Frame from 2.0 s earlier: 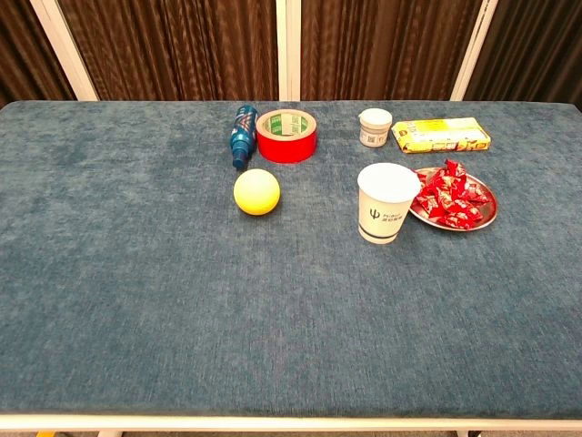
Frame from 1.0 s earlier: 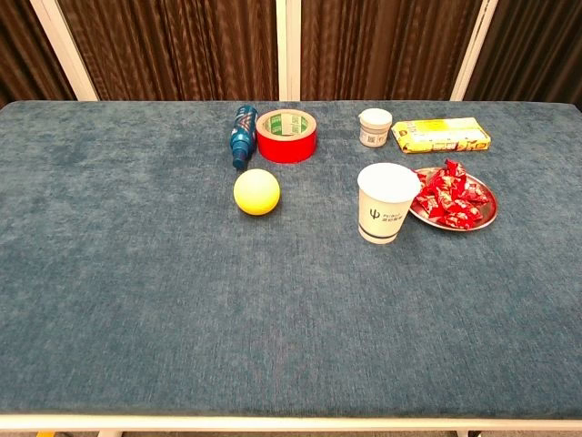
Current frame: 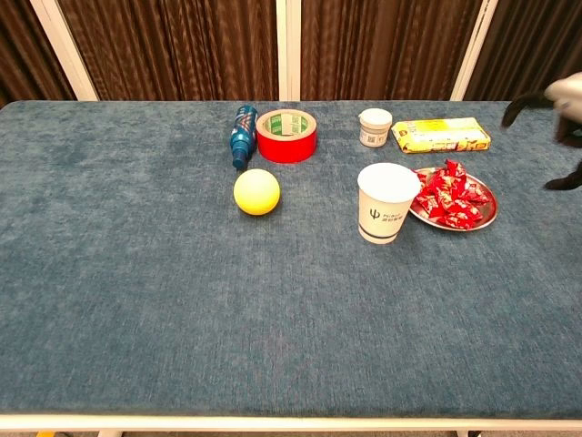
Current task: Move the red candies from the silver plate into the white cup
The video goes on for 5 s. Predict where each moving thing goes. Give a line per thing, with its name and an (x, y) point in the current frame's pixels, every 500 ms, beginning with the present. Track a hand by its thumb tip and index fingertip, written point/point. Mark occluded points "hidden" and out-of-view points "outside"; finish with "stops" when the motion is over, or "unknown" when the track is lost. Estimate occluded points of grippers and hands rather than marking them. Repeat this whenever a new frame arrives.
red wrapped candy: (445, 198) (445, 198) (444, 196) (432, 178) (406, 141) hidden hidden hidden hidden hidden hidden
red wrapped candy: (428, 206) (428, 206) (428, 206) (428, 206) (428, 206) (428, 206) (428, 206) (428, 206) (425, 204) (419, 154) (395, 160)
right robot hand: (546, 187)/(504, 126) (483, 200)/(454, 161) (452, 204)/(432, 176) (440, 188)/(425, 162) (416, 155)/(401, 124) (404, 175)/(378, 154) (465, 162)/(438, 116) (446, 202)/(428, 178) (435, 209)/(421, 192) (430, 161)/(415, 144) (407, 165)/(389, 151)

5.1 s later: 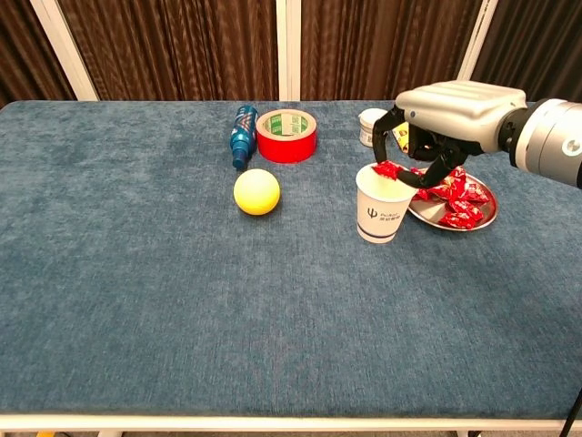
red wrapped candy: (420, 184) (420, 184) (420, 184) (420, 184) (414, 194) (410, 198) (418, 196) (432, 191) (436, 182) (418, 161) (391, 167)
red wrapped candy: (449, 189) (449, 189) (449, 189) (452, 190) (455, 192) (455, 192) (458, 194) (464, 199) (467, 200) stops
red wrapped candy: (440, 180) (440, 180) (440, 180) (440, 180) (445, 181) (448, 183) stops
right robot hand: (399, 175)/(381, 161) (427, 177)/(395, 128) (454, 178)/(440, 156) (430, 188)/(417, 168) (424, 194)/(411, 173) (417, 195)/(399, 170) (422, 198)/(403, 172) (442, 198)/(426, 178) (444, 188)/(434, 172) (424, 166)/(417, 150) (408, 158)/(390, 132)

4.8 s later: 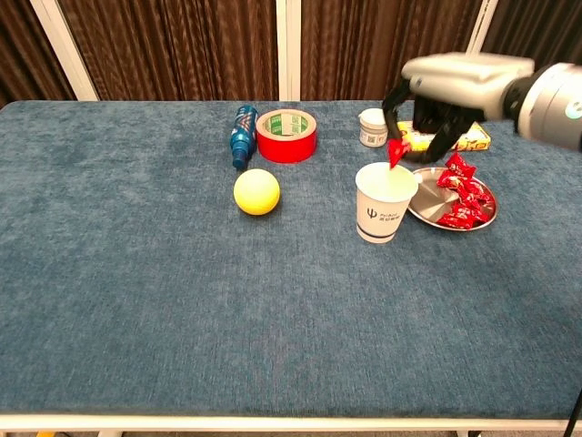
red wrapped candy: (397, 151) (384, 191) (381, 199) (381, 199) (381, 199) (381, 199) (381, 199) hidden hidden hidden hidden
red wrapped candy: (473, 189) (473, 189) (473, 189) (472, 189) (462, 184) (432, 150) (390, 161) (382, 185) (383, 198) stops
red wrapped candy: (468, 199) (468, 199) (468, 199) (468, 199) (455, 196) (449, 196) stops
red wrapped candy: (452, 181) (452, 181) (452, 181) (452, 181) (441, 180) (438, 180) stops
right robot hand: (406, 157)/(396, 138) (411, 161)/(383, 123) (483, 172)/(465, 146) (485, 196)/(473, 172) (467, 193)/(456, 174) (436, 161)/(426, 141) (396, 173)/(383, 153) (434, 170)/(415, 140) (465, 182)/(446, 152) (460, 204)/(446, 183) (455, 203)/(448, 184)

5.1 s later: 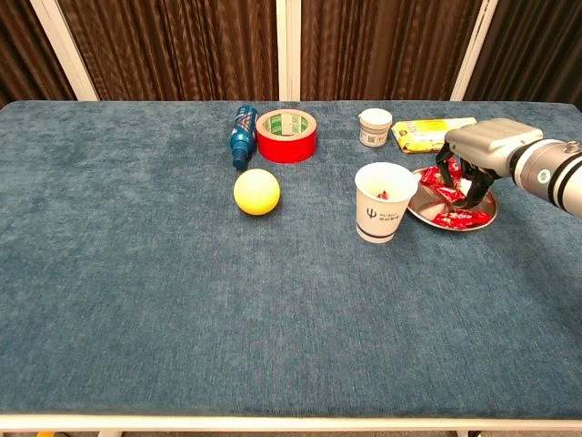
red wrapped candy: (450, 193) (431, 146) (392, 168) (382, 190) stops
red wrapped candy: (450, 168) (450, 167) (450, 167) (450, 167) (450, 167) (447, 168) (441, 177) (436, 179) (428, 182) (425, 187) (422, 178)
red wrapped candy: (436, 179) (439, 179) (439, 179) (439, 179) (439, 180) (438, 181) (436, 185) (432, 188) (426, 193) (420, 200) (422, 205)
right robot hand: (455, 203)/(449, 185) (436, 157)/(428, 137) (404, 172)/(391, 147) (426, 159)/(401, 123) (481, 163)/(464, 133) (464, 180)/(444, 157) (460, 182)/(445, 165) (457, 191)/(443, 173) (439, 191)/(424, 172) (435, 198)/(423, 178) (429, 188)/(419, 172)

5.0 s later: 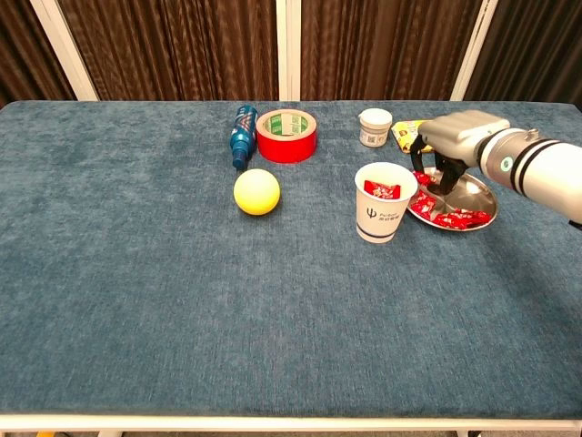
red wrapped candy: (422, 178) (412, 130) (380, 183) stops
red wrapped candy: (422, 205) (422, 205) (422, 205) (422, 205) (422, 205) (423, 199) (402, 147) (392, 178) (397, 191) stops
right robot hand: (429, 188)/(419, 172) (420, 141)/(406, 121) (393, 184)/(373, 168) (447, 168)/(420, 130) (440, 213)/(420, 187) (428, 205)/(416, 188) (412, 151)/(399, 136) (404, 176)/(386, 156) (458, 175)/(430, 134) (472, 225)/(454, 206) (470, 226)/(452, 210)

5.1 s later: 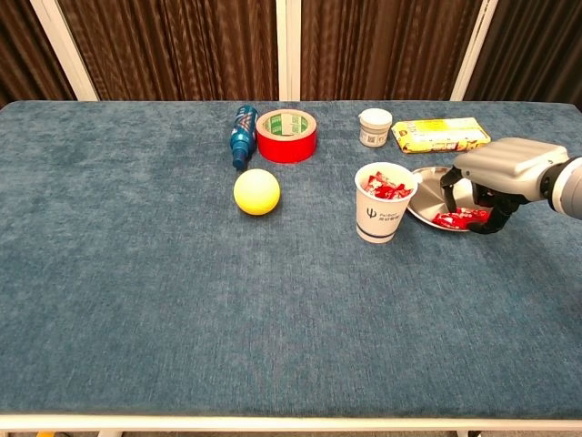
red wrapped candy: (450, 220) (441, 218) (434, 216) (441, 202) (436, 167) (400, 160) (376, 187) stops
right robot hand: (469, 227)/(452, 210) (458, 224)/(440, 208) (449, 221)/(432, 206) (453, 205)/(439, 193) (448, 169)/(435, 158) (420, 155)/(402, 136) (431, 174)/(405, 143) (499, 201)/(483, 178) (486, 214)/(472, 195) (480, 218)/(465, 197) (476, 214)/(463, 196)

